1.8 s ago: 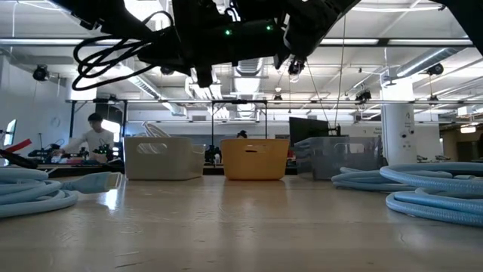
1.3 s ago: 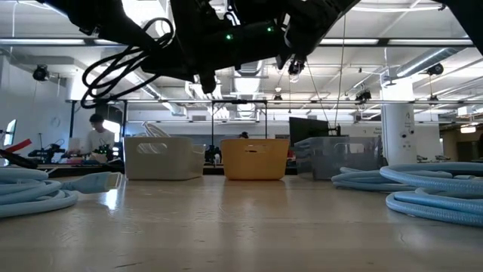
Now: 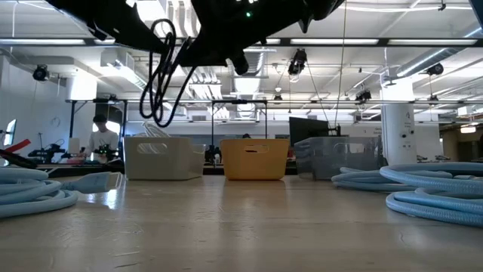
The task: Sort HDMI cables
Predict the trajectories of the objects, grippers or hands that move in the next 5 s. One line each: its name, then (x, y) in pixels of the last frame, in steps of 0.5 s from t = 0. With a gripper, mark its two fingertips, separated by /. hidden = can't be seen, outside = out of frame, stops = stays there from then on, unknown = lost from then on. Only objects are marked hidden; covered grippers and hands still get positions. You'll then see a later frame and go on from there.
black coiled cable: (163, 77) (175, 89) (213, 94) (246, 105) (254, 135) (257, 150) (258, 155) stops
light blue coiled cable: (383, 180) (383, 180) (383, 180) (383, 180) (383, 180) (383, 180) (383, 180) (383, 180) (371, 180) (353, 180) (312, 116)
robot's left gripper: (162, 51)/(166, 51) (159, 64)/(161, 64) (158, 72)/(161, 74) (158, 72)/(162, 74) (157, 73)/(161, 75) (157, 73)/(161, 75) (157, 76)/(160, 78) stops
robot's right gripper: (180, 63)/(180, 63) (193, 68)/(193, 68) (232, 64)/(232, 64) (252, 71)/(252, 71) (252, 112)/(252, 111) (252, 116)/(254, 111) (256, 83)/(261, 81) (327, 124)/(332, 125) (357, 183)/(363, 183) (321, 181)/(325, 184) (283, 103)/(284, 105)

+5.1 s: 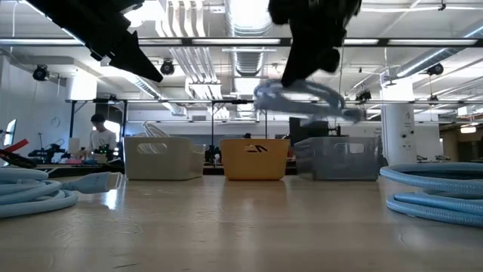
light blue coiled cable: (303, 100) (312, 104) (315, 128) (320, 148) (328, 154) stops
light blue coiled cable: (445, 193) (445, 193) (445, 193) (445, 193) (445, 193) (445, 194) (446, 197) (448, 197) (449, 197) (447, 197) (425, 187)
robot's right gripper: (285, 87)/(286, 88) (296, 96)/(297, 96) (310, 124)/(311, 125) (311, 127)/(313, 128) (295, 97)/(297, 100) (333, 80)/(332, 90) (433, 161)/(425, 165) (459, 188)/(445, 190) (458, 185)/(444, 187) (481, 195)/(460, 197) (437, 193)/(433, 193)

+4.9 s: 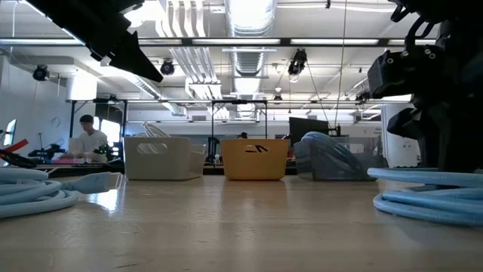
light blue coiled cable: (438, 196) (374, 148) (308, 70) (327, 107) (328, 124) (329, 141) (329, 147) stops
robot's left gripper: (156, 77)/(160, 78) (156, 77)/(160, 78) (156, 77)/(160, 78) (156, 77)/(160, 78) (156, 77)/(160, 78) (156, 77)/(160, 78) (156, 77)/(160, 78) (156, 77)/(160, 78) (156, 77)/(160, 78) (153, 84)/(155, 82) (117, 113)/(106, 108)
robot's right gripper: (443, 193)/(434, 193) (343, 131)/(343, 131) (309, 59)/(309, 59) (334, 84)/(334, 84) (331, 109)/(331, 109) (333, 135)/(336, 133) (329, 140)/(333, 135) (315, 113)/(320, 111) (289, 72)/(291, 80) (252, 64)/(250, 74) (206, 97)/(207, 105)

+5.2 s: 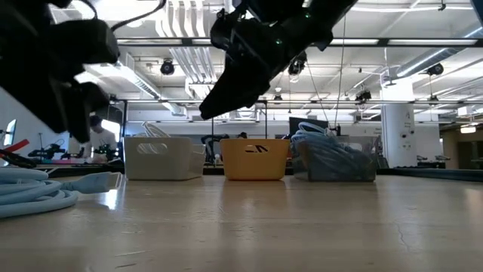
light blue coiled cable: (32, 192) (32, 192) (45, 187) (146, 138) (180, 105) (187, 95) (189, 95) (191, 97) (193, 98) (199, 104) (211, 114)
robot's left gripper: (82, 135)/(62, 126) (33, 203)/outside (58, 188)/(50, 189) (150, 118)/(149, 119) (170, 86)/(171, 87) (173, 75)/(174, 77) (175, 69)/(177, 71) (175, 69)/(177, 72) (180, 65)/(181, 67) stops
robot's right gripper: (202, 111)/(203, 116) (194, 131)/(195, 135) (185, 104)/(187, 110) (225, 67)/(225, 77) (234, 69)/(237, 83) (218, 51)/(221, 67) (208, 54)/(211, 68) (210, 63)/(216, 72) (212, 69)/(218, 78) (216, 76)/(218, 79) (217, 77)/(218, 77)

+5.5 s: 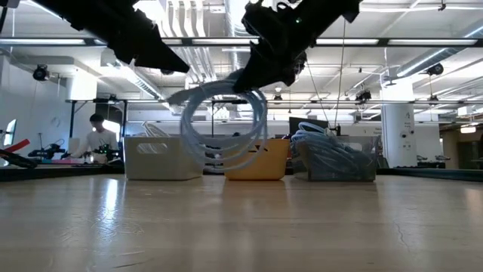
light blue coiled cable: (223, 123) (281, 92) (320, 115) (331, 134) (331, 140) stops
robot's left gripper: (181, 64)/(185, 68) (175, 71)/(179, 77) (175, 73)/(178, 78) (175, 73)/(178, 78) (175, 73)/(179, 78) (175, 73)/(178, 78) (152, 32)/(154, 29) (127, 54)/(128, 50) (115, 56)/(115, 51) (112, 69)/(112, 66) (112, 76)/(112, 74)
robot's right gripper: (235, 91)/(235, 92) (293, 61)/(294, 61) (337, 99)/(337, 99) (346, 131)/(347, 131) (337, 136)/(344, 136) (307, 101)/(312, 105) (299, 33)/(298, 37) (329, 22)/(326, 26) (364, 21)/(360, 25) (384, 32)/(379, 36) (388, 58)/(384, 62)

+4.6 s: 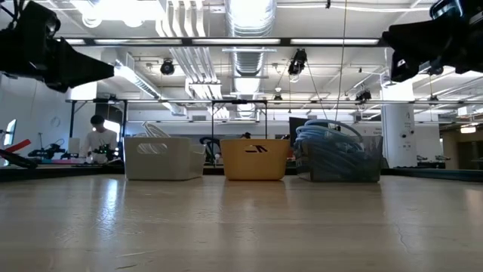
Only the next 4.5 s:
robot's right gripper: (385, 33)/(381, 37) (389, 68)/(385, 71) (390, 76)/(385, 78) stops

